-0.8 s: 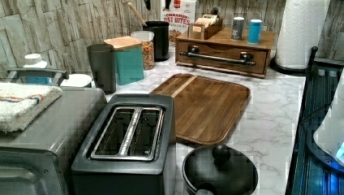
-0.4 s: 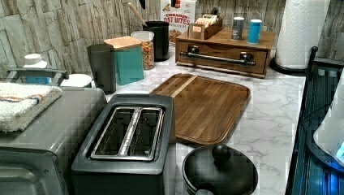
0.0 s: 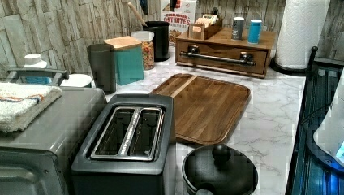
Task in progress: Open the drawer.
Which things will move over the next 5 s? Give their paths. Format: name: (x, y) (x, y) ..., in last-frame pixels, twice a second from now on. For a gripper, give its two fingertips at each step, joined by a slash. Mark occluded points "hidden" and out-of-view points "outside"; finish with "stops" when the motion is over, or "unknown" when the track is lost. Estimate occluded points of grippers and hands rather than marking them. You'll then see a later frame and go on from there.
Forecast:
black robot gripper: (146, 15)/(173, 11) (161, 21)/(183, 16) (177, 26)/(193, 21) (191, 31)/(203, 25) (198, 31)/(210, 24) (198, 41)/(208, 32) (197, 52)/(207, 40) (199, 65)/(208, 51) (201, 73)/(209, 58) stops

